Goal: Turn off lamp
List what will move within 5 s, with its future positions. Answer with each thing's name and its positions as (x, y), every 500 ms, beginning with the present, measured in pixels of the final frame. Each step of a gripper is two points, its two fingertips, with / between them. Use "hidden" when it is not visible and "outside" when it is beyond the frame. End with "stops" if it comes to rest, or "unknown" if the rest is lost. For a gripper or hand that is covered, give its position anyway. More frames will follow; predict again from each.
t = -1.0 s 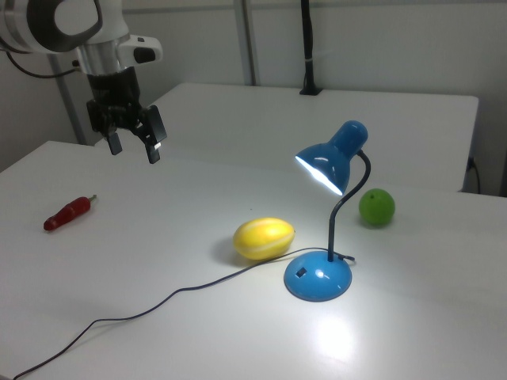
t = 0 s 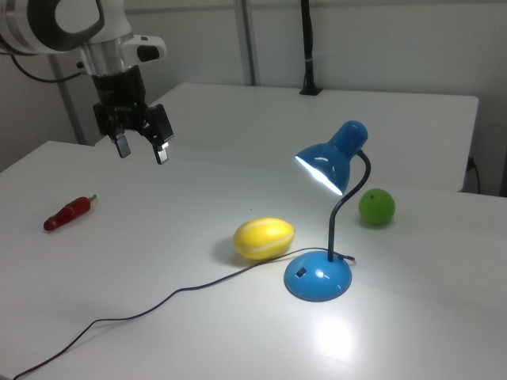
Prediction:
gripper: (167, 163)/(134, 159) (163, 167)/(142, 164) (154, 170)/(153, 170) (188, 196)/(188, 196) (219, 239)/(219, 239) (263, 262)/(262, 261) (289, 267)/(289, 267) (304, 270)/(303, 270) (305, 272)/(304, 272) (304, 275)/(303, 274) (302, 277)/(302, 276)

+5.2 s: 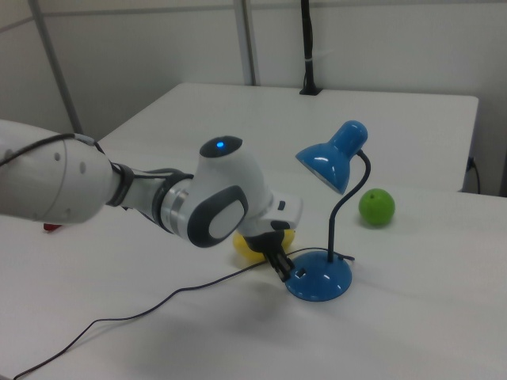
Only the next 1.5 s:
gripper: (293, 278)/(293, 278) (238, 238)/(238, 238) (172, 189)/(172, 189) (142, 170)/(141, 170)

